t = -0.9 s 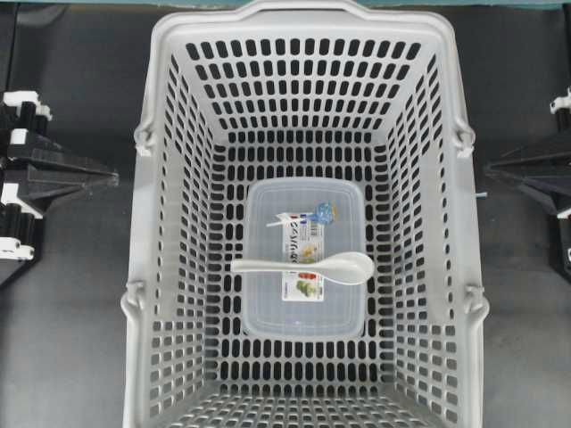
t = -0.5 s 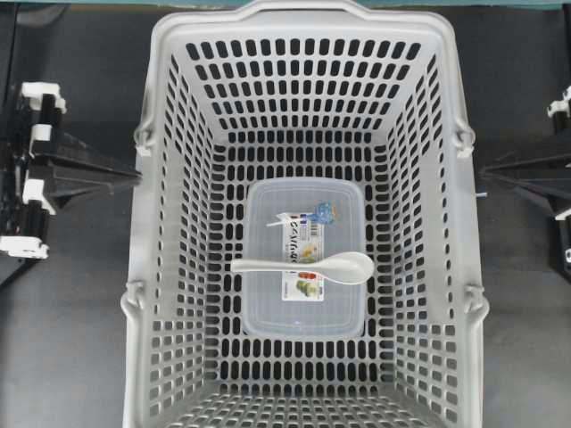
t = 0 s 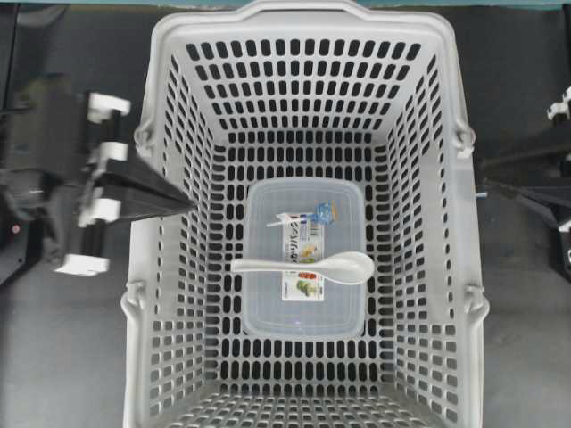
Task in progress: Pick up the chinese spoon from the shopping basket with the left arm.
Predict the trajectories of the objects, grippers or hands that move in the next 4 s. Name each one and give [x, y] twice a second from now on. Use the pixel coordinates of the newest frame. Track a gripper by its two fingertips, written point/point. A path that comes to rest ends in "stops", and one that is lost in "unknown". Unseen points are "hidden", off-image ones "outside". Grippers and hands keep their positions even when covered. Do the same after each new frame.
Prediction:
white chinese spoon: [309, 267] [309, 267] [309, 267] [309, 267] [309, 267] [309, 252] [310, 237] [310, 235] [312, 240]
robot's left gripper: [201, 206]/[200, 212] [258, 189]/[253, 258] [308, 220]/[304, 282] [304, 235]/[300, 293] [305, 260]/[304, 273] [316, 245]/[315, 260] [302, 223]/[301, 241] [303, 225]/[302, 242] [304, 228]/[303, 245]
robot's right gripper: [514, 180]/[511, 143] [520, 201]/[513, 126] [520, 200]/[513, 125] [520, 200]/[513, 125] [519, 201]/[512, 127] [520, 201]/[513, 127] [526, 200]/[518, 124] stops

